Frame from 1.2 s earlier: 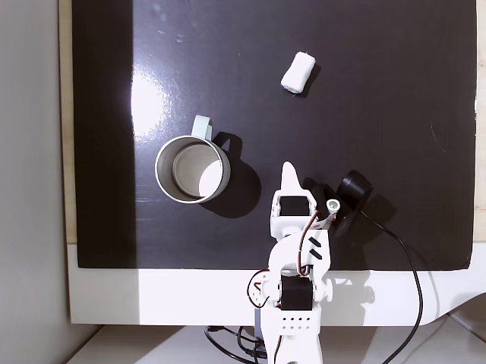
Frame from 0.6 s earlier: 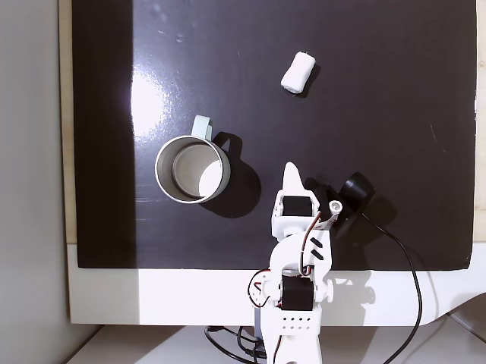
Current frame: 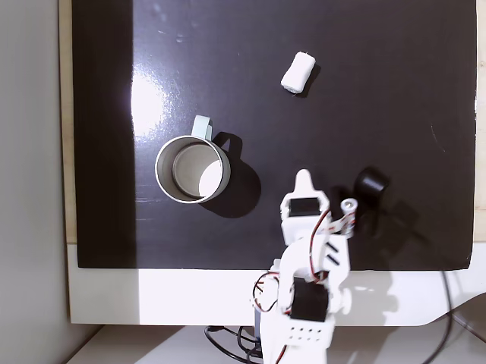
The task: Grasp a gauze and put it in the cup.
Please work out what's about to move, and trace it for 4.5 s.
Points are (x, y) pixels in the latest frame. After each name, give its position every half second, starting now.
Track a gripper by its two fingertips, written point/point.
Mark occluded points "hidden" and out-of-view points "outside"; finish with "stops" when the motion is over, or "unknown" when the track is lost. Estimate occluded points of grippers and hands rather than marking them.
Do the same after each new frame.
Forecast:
gripper: (306, 172)/(306, 172) (331, 133)/(318, 114) (337, 111)/(310, 84) (322, 90)/(294, 62) (304, 89)/(280, 69) (302, 90)/(299, 86) (300, 64)/(295, 60) (249, 129)/(243, 127) (203, 171)/(197, 169) (184, 187)/(178, 186)

